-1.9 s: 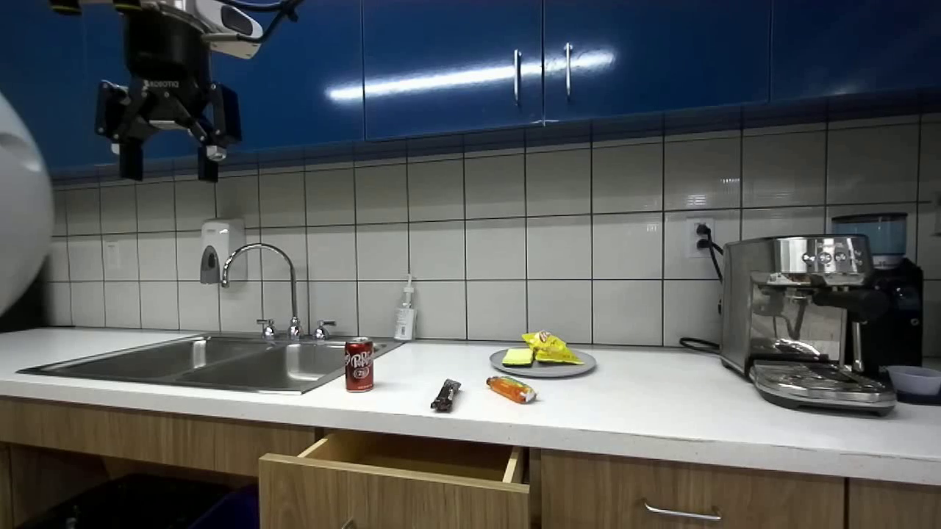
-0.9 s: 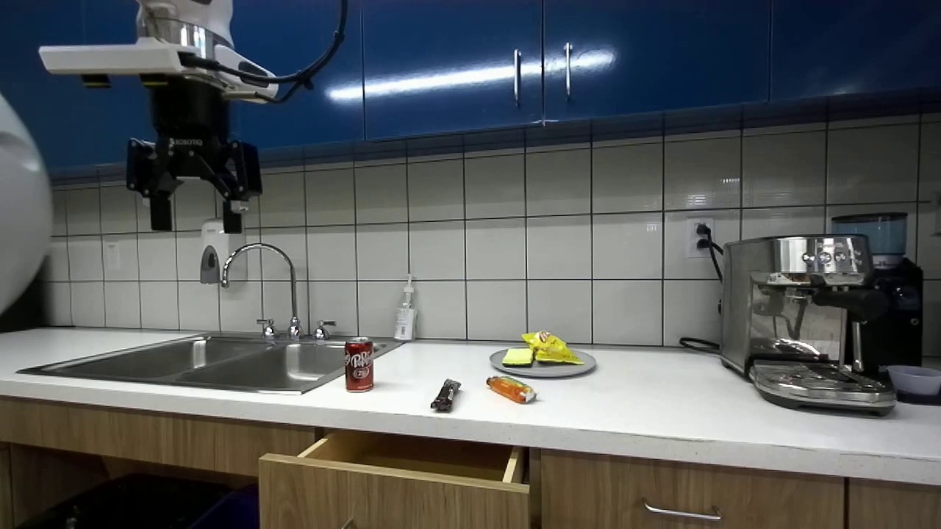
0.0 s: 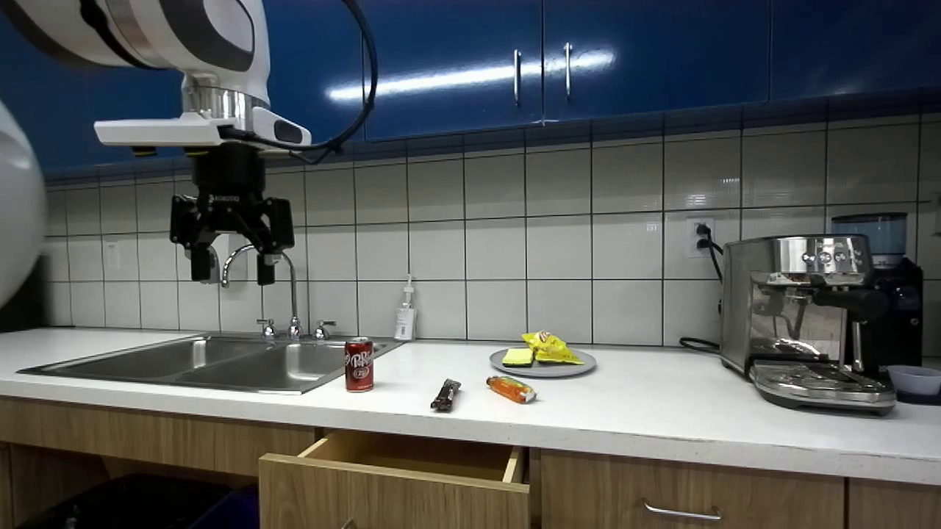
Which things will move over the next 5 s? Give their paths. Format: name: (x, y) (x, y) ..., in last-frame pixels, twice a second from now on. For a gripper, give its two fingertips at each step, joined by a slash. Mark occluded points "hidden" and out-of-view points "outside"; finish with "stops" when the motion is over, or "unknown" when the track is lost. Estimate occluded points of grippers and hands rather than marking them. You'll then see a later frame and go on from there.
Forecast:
gripper: (268, 284)/(205, 280) (293, 312)/(233, 309) (318, 339)/(260, 335) (334, 367)/(279, 362) (343, 394)/(289, 388) (354, 412)/(302, 405) (374, 426)/(322, 420) (390, 432)/(340, 426) (398, 436)/(350, 430) (399, 451)/(351, 445) (403, 464)/(355, 457)

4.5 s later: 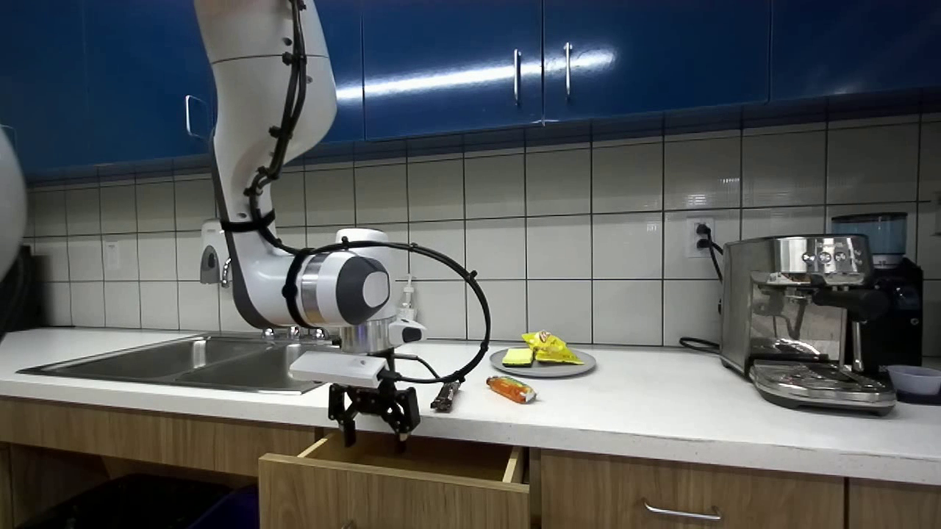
wooden drawer: (397, 482) (397, 482) (397, 482) (397, 482) (396, 483) (387, 486) (380, 489) (375, 490) stops
gripper: (399, 452)/(351, 446) (404, 464)/(356, 458) (405, 469)/(358, 463) (404, 473)/(356, 467) (403, 475)/(355, 469) (392, 488)/(342, 481) (378, 504)/(325, 495) (365, 514)/(310, 503) (357, 521)/(300, 509) (350, 526)/(292, 513) (354, 500)/(298, 487)

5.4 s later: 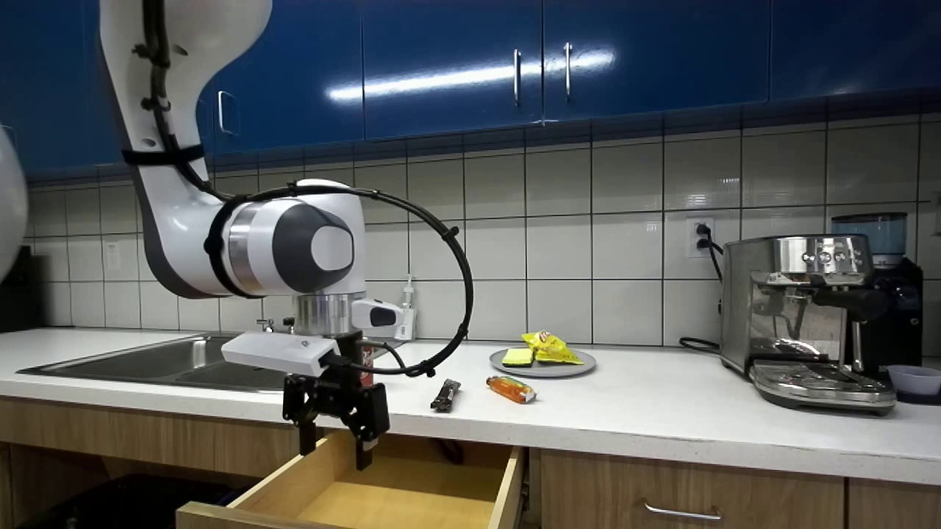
gripper: (363, 465)/(309, 454) (382, 419)/(330, 410) (404, 377)/(355, 371) (435, 355)/(386, 352) (454, 350)/(406, 349) (462, 349)/(416, 348) (466, 355)/(421, 355) (467, 359)/(423, 359) (467, 359)/(423, 359) (464, 368)/(419, 368) (463, 379)/(419, 378)

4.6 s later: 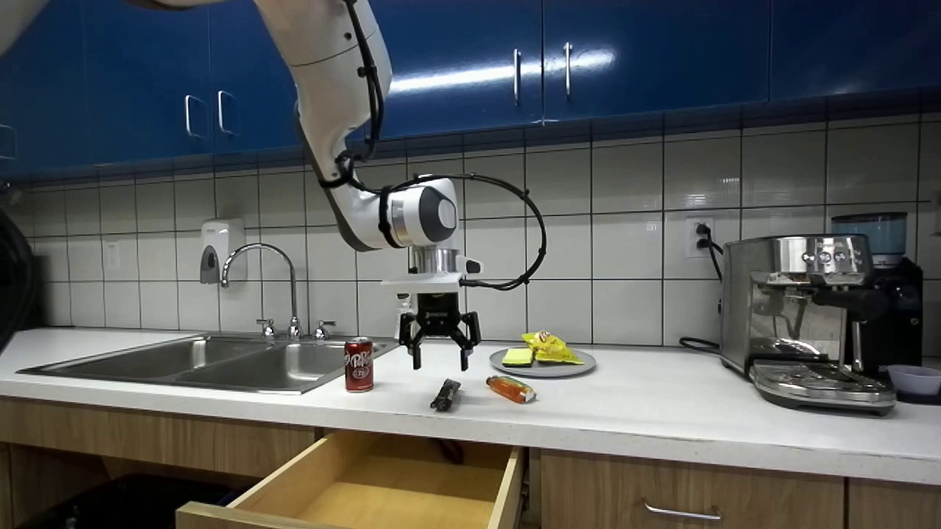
dark brown candy bar: (445, 395) (445, 395) (445, 395) (445, 395) (445, 395) (443, 393) (441, 388) (433, 383) (416, 386) (393, 405) (378, 420)
gripper: (464, 370)/(419, 370) (463, 380)/(420, 380) (465, 384)/(421, 384) (466, 387)/(423, 387) (456, 395)/(433, 394) (448, 395)/(440, 395) (447, 390)/(439, 390) (441, 383)/(433, 382) (423, 389)/(415, 389) (401, 407)/(393, 407) (387, 422)/(378, 422)

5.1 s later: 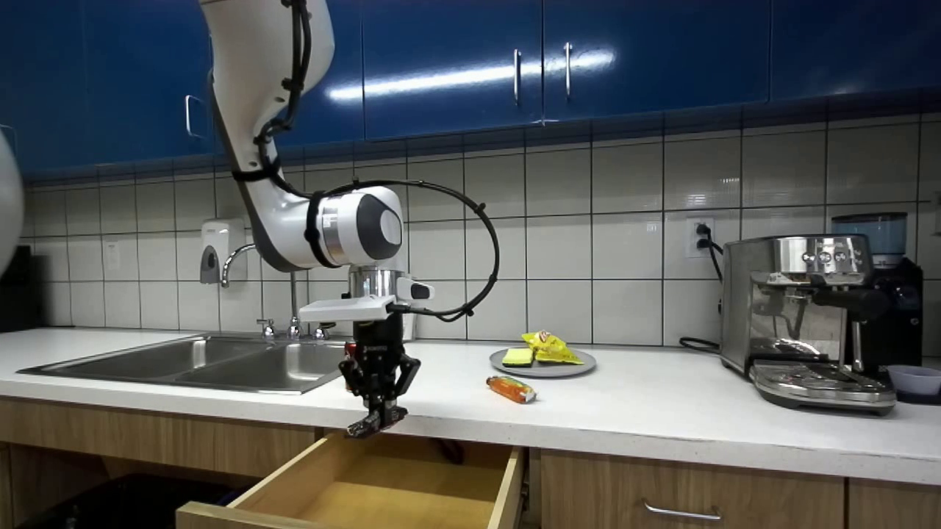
dark brown candy bar: (376, 422) (371, 436) (360, 444) (346, 459) (347, 470) (349, 480) (357, 487) (366, 497) (371, 503) stops
gripper: (386, 425)/(377, 425) (380, 438)/(371, 438) (370, 446)/(360, 446) (358, 459)/(348, 459) (356, 473)/(347, 473) (358, 482)/(350, 481) (366, 487)/(357, 487) (375, 487)/(367, 487) (385, 484)/(360, 484) (394, 475)/(351, 474) (392, 459)/(348, 457)

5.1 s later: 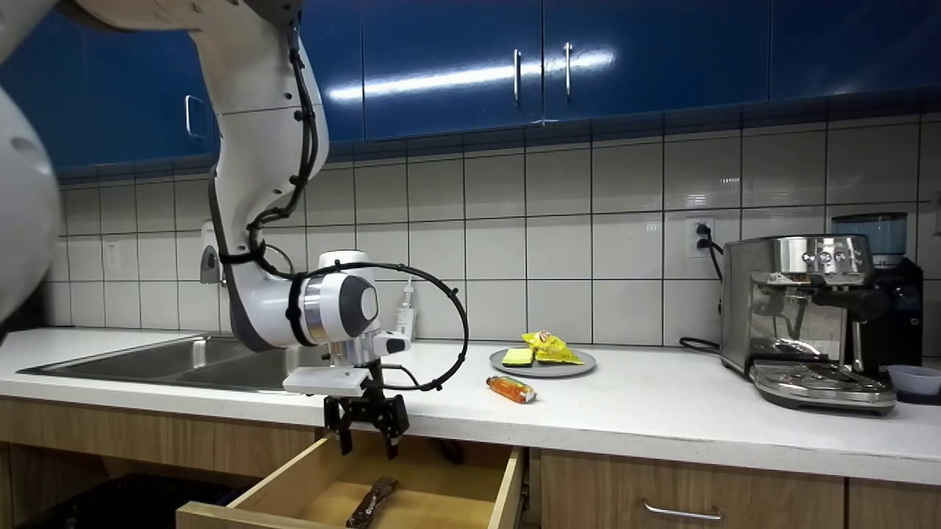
gripper: (391, 456)/(348, 453) (397, 432)/(352, 430) (409, 410)/(364, 410) (429, 394)/(385, 395) (461, 379)/(418, 382) (491, 371)/(446, 378) (513, 371)/(470, 380) (521, 375)/(479, 383) (524, 381)/(482, 387) (533, 377)/(491, 382) (527, 389)/(485, 393)

